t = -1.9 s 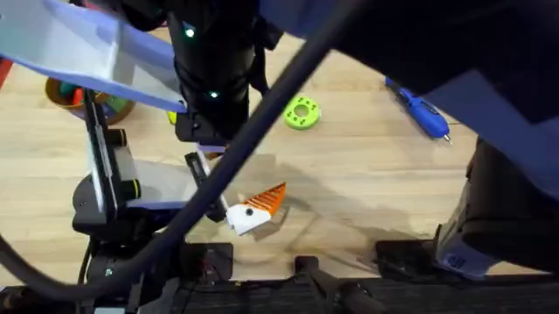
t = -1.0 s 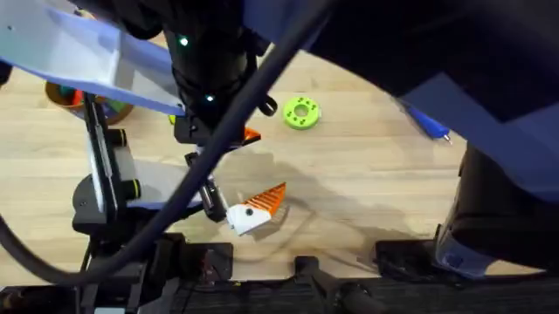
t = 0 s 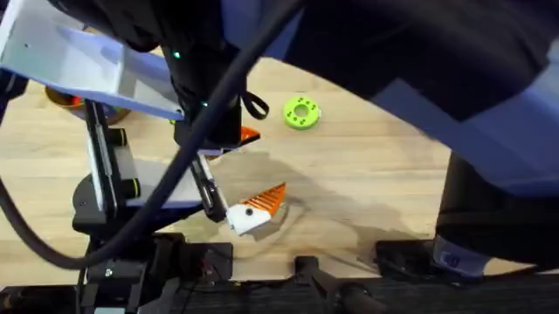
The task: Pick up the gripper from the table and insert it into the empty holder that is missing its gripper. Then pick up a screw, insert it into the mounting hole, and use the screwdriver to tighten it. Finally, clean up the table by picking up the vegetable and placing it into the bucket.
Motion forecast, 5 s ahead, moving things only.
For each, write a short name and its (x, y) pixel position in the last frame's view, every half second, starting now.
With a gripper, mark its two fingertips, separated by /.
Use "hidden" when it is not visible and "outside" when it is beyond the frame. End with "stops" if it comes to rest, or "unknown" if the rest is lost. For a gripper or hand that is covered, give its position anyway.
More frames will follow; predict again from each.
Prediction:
small black screw: hidden hidden (217, 139) (217, 139) (217, 139) (217, 139) (221, 148) (226, 160) stops
robot's left gripper: (263, 138)/(287, 184) (263, 139)/(287, 184) (263, 139)/(287, 184) (263, 139)/(287, 184) (263, 139)/(287, 184) (263, 139)/(287, 184) (264, 139)/(287, 183) (275, 161)/(275, 161) stops
robot's right gripper: (216, 137)/(216, 137) (216, 160)/(222, 104) (243, 78)/(285, 24) (349, 90)/(396, 70) (382, 102)/(428, 96) (381, 103)/(427, 96) (381, 103)/(427, 96) (382, 103)/(427, 95) (405, 82)/(451, 73) (399, 99)/(435, 87) (397, 101)/(428, 86)

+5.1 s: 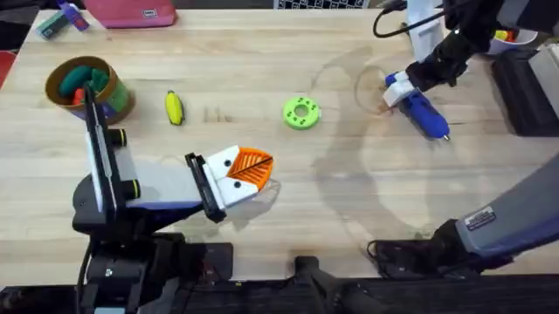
blue electric screwdriver: (418, 106) (417, 106) (416, 108) (434, 50) (425, 12) (378, 9) (319, 21) (263, 34) (224, 52) (185, 70) (165, 77)
robot's right gripper: (396, 102)/(427, 88) (403, 101)/(412, 96) (408, 98)/(408, 98) (422, 43)/(422, 43) outside outside outside outside (193, 55)/(193, 55) (170, 98)/(170, 98) (149, 108)/(149, 108)

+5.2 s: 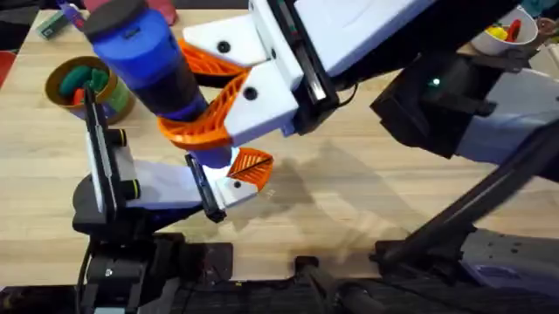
blue electric screwdriver: (162, 77) (170, 80) (172, 78) (176, 80) (179, 82) (179, 85) (179, 85) (179, 66) (228, 53) (348, 67) (383, 97)
robot's right gripper: (149, 104)/(149, 104) (156, 99)/(156, 99) (158, 97)/(158, 97) (163, 96)/(163, 96) (165, 97)/(165, 97) (166, 98)/(166, 98) (166, 98)/(166, 98) (164, 90)/(164, 90) outside (331, 58)/(331, 58) (365, 87)/(365, 87)

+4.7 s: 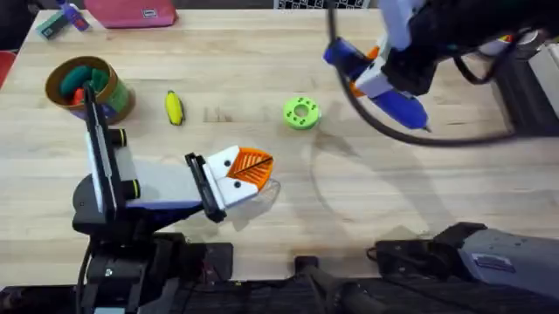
blue electric screwdriver: (376, 85) (387, 105) (401, 124) (398, 120) (395, 116) stops
small black screw: (227, 163) (227, 163) (227, 163) (220, 151) (214, 140) (187, 134) hidden hidden hidden hidden hidden
robot's left gripper: (275, 161)/(275, 161) (275, 161)/(275, 161) (275, 161)/(275, 161) (270, 151)/(280, 171) (263, 138)/(287, 183) (233, 128)/(269, 154) (162, 102)/(217, 111) (121, 82)/(183, 78) (141, 97)/(185, 86) (156, 110)/(193, 99) (165, 115)/(191, 108)
robot's right gripper: (357, 77)/(357, 77) (369, 99)/(369, 99) (383, 120)/(383, 120) (376, 130)/(384, 96) (356, 108)/(376, 69) (348, 83)/(388, 47) (351, 73)/(397, 46) (351, 75)/(397, 48) (353, 83)/(398, 56) stops

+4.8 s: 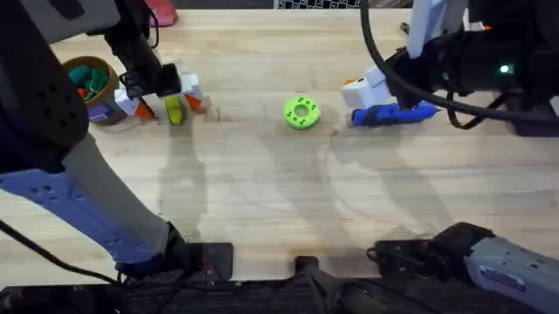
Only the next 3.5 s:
yellow and green toy corn: (175, 107) (175, 104) (144, 90) (66, 58) (67, 65) (72, 74) (75, 79) (75, 79)
robot's left gripper: (159, 117)/(195, 107) (178, 110)/(178, 110) (163, 72)/(163, 72) (74, 53)/(74, 53) (75, 62)/(75, 62) (74, 67)/(83, 65) (46, 74)/(95, 60) (10, 11)/(81, 1)

